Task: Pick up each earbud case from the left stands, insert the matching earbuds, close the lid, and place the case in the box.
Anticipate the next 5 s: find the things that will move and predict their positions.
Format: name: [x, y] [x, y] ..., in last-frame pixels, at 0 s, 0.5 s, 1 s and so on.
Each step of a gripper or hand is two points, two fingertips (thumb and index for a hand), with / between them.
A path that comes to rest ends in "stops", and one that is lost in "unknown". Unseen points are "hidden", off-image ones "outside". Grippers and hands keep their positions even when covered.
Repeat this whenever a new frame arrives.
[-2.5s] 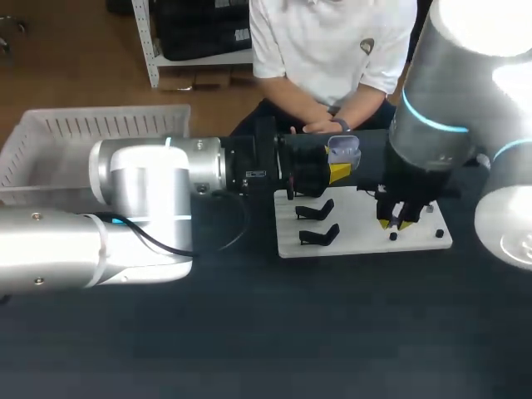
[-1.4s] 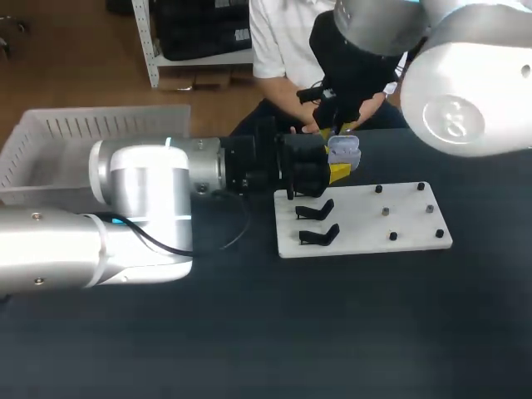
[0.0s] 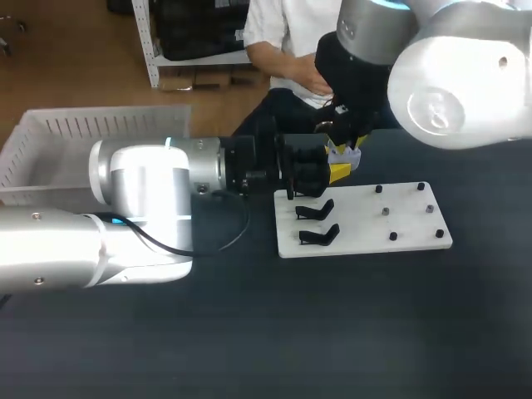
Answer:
hand on the left: [335, 81]/[334, 93] [323, 79]/[325, 92] [329, 94]/[331, 106] [328, 104]/[330, 116] [324, 111]/[327, 123] outside outside outside outside outside outside
robot's right gripper: [342, 150]/[351, 146] [338, 147]/[346, 143] [339, 148]/[347, 145] [338, 148]/[346, 145] [336, 148]/[344, 145] [335, 148]/[343, 145] [335, 151]/[343, 148] [337, 153]/[344, 150] [338, 154]/[346, 150] [334, 156]/[349, 147] [333, 152]/[348, 144]

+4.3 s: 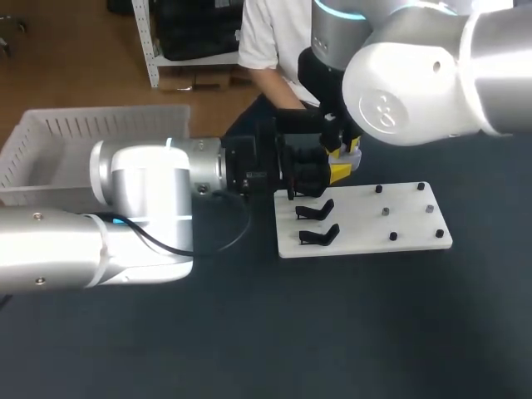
hand on the left: outside outside outside outside outside [310, 51]/[318, 64] [291, 80]/[294, 93] [272, 109]/[269, 122] [256, 133]/[251, 145] stops
robot's right gripper: [338, 155]/[347, 149] [334, 154]/[348, 146] [332, 150]/[348, 141] [329, 140]/[347, 130] [360, 160]/[364, 158] [365, 169]/[365, 169] [362, 167]/[362, 167] [360, 162]/[361, 162] [355, 159]/[356, 158] [351, 154]/[352, 154] [353, 132]/[353, 132]

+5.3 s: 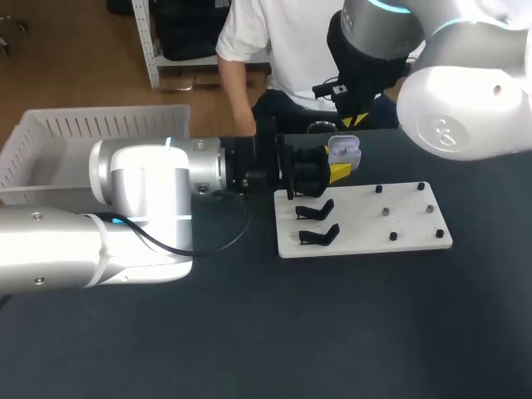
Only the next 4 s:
lavender earbud case: [344, 154] [344, 154] [345, 154] [345, 156] [345, 156] [294, 121] [237, 126] [180, 131] [122, 136]
hand on the right: outside outside outside outside [416, 125]/[424, 135] [401, 126]/[413, 135] stops
robot's left gripper: [346, 157]/[349, 166] [346, 157]/[349, 166] [346, 157]/[349, 166] [346, 157]/[349, 166] [346, 157]/[349, 166] [292, 118]/[295, 127] [188, 111]/[193, 118] [135, 141]/[141, 146] [123, 139]/[129, 143]
robot's right gripper: [350, 120]/[353, 119] [341, 124]/[355, 122] [339, 136]/[355, 134] [341, 142]/[359, 141] [361, 133]/[396, 135] [367, 137]/[422, 141] stops

